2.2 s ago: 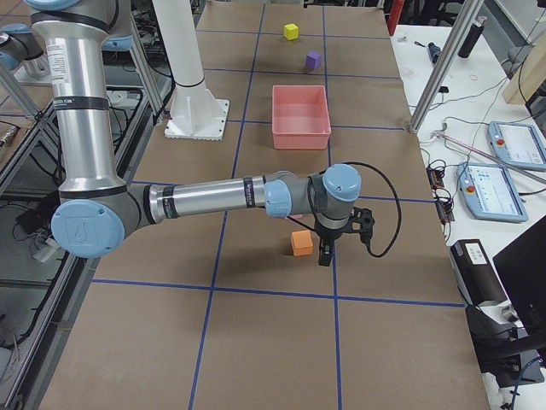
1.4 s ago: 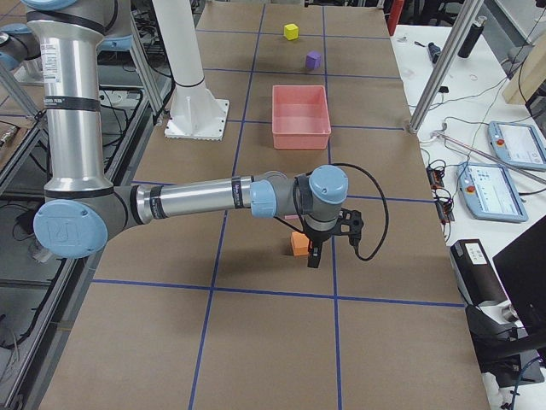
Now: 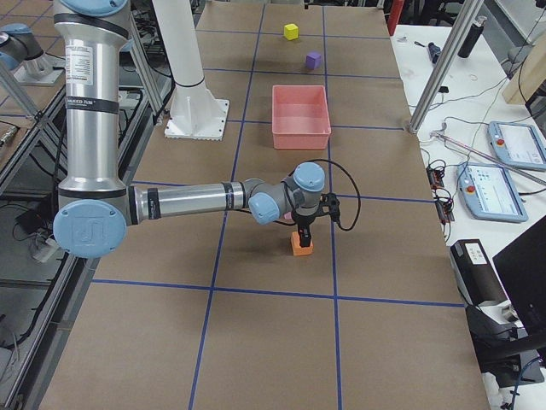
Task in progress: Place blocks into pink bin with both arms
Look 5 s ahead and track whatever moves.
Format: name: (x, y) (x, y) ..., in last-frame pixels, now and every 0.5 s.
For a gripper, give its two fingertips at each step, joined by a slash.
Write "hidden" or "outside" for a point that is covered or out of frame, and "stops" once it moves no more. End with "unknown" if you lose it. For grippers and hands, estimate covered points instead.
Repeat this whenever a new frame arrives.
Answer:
orange block: (302, 243) (302, 243) (302, 243) (307, 224) (318, 188) (319, 161) (313, 143) (307, 124) (305, 119) (307, 125) (309, 132)
robot's left gripper: (307, 3)/(306, 9) (307, 2)/(306, 9) (308, 2)/(306, 9) (308, 2)/(306, 9) (312, 10)/(312, 15) (315, 29)/(319, 34) (312, 43)/(319, 47) (307, 48)/(315, 53) (306, 54)/(315, 60) (308, 58)/(317, 64) (308, 58)/(317, 64)
robot's right gripper: (299, 221)/(303, 244) (299, 225)/(303, 247) (301, 232)/(305, 252) (303, 229)/(306, 244) (319, 183)/(322, 198) (321, 137)/(320, 151) (315, 108)/(312, 120) (307, 107)/(305, 118) (306, 110)/(304, 122) stops

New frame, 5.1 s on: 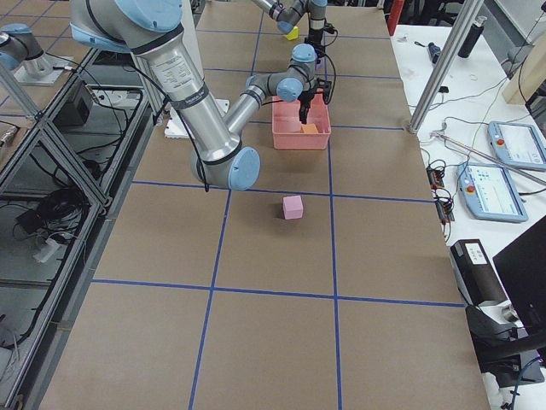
pink block: (293, 207) (293, 207) (293, 207) (293, 207) (293, 207) (293, 207) (293, 207) (292, 208) (292, 208) (293, 183) (294, 149)
purple block: (313, 60) (319, 58) (324, 56) (320, 65) (307, 84) (297, 98) (297, 100) (299, 104) (301, 109) stops
robot's left gripper: (308, 58)/(317, 64) (311, 59)/(317, 64) (319, 58)/(327, 60) (319, 64)/(328, 67) (299, 90)/(307, 95) (293, 97)/(300, 103) (293, 98)/(299, 104) (292, 98)/(299, 104) (291, 94)/(302, 102) (299, 74)/(310, 80) (301, 39)/(304, 46)
robot's right gripper: (308, 109)/(304, 123) (311, 107)/(307, 123) (319, 131)/(314, 149) (318, 164)/(315, 183) (310, 184)/(311, 203) (305, 191)/(307, 210) (300, 194)/(305, 213) (296, 197)/(302, 216) (293, 200)/(298, 217) (292, 188)/(295, 201) (316, 133)/(317, 145)

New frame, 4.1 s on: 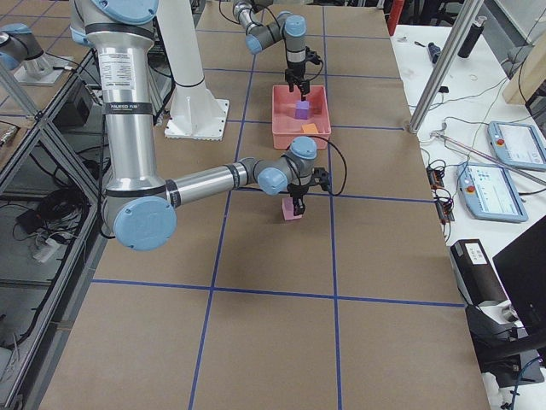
pink block: (292, 208) (293, 174) (295, 139) (296, 105) (288, 107) (289, 114) (293, 120) (293, 120) (293, 120) (293, 120) hidden
yellow block: hidden hidden hidden (291, 32) (291, 32) (291, 32) (291, 32) (291, 32) (291, 32) (292, 33) (301, 42)
robot's left gripper: (292, 92)/(303, 100) (299, 64)/(308, 70) (303, 32)/(305, 40) (310, 18)/(313, 26) (303, 19)/(309, 27) (297, 20)/(303, 27) (295, 22)/(301, 29) (291, 22)/(297, 29) (290, 23)/(296, 30) (289, 26)/(294, 32) (295, 31)/(299, 33)
robot's right gripper: (292, 201)/(296, 215) (298, 176)/(301, 189) (317, 119)/(316, 130) (300, 101)/(298, 111) (289, 105)/(287, 114) (292, 103)/(289, 116) (296, 99)/(293, 115) (297, 95)/(294, 111) (310, 86)/(305, 103) (319, 86)/(313, 105) (326, 99)/(319, 118)

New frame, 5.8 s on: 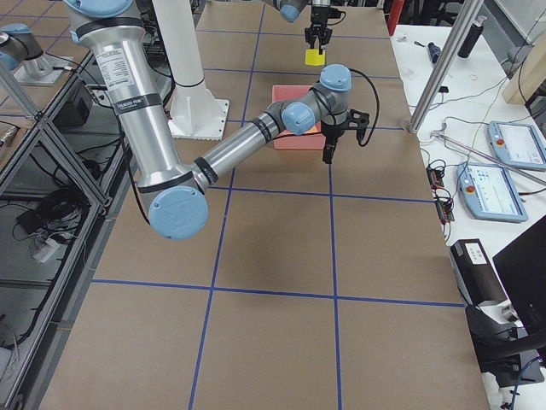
yellow block: (315, 56) (298, 81) (286, 101) (285, 109) stops
robot's left gripper: (311, 54)/(319, 55) (290, 86)/(298, 90) (283, 95)/(290, 100) (287, 84)/(297, 92) (296, 55)/(298, 63) (308, 18)/(305, 24) (316, 1)/(313, 8) stops
robot's right gripper: (334, 142)/(329, 162) (335, 145)/(330, 166) (335, 146)/(330, 166) (332, 151)/(328, 172) (330, 171)/(328, 194) (321, 205)/(320, 232) (305, 233)/(304, 261) (304, 236)/(304, 265) (304, 243)/(303, 271) stops

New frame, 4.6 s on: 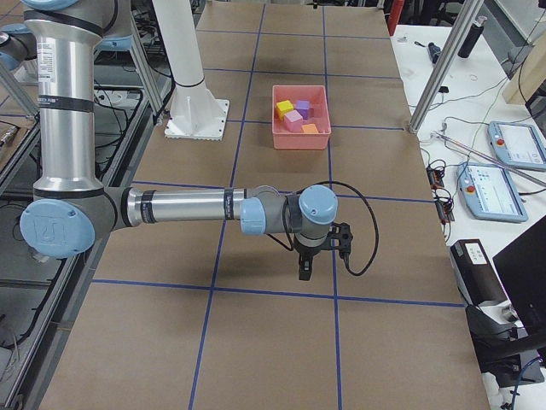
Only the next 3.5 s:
robot's right gripper: (304, 246)/(303, 274) (304, 246)/(303, 274) (309, 240)/(309, 268) (313, 234)/(314, 262) (313, 235)/(314, 263) (312, 239)/(312, 267) (310, 243)/(310, 271) (309, 245)/(308, 273)

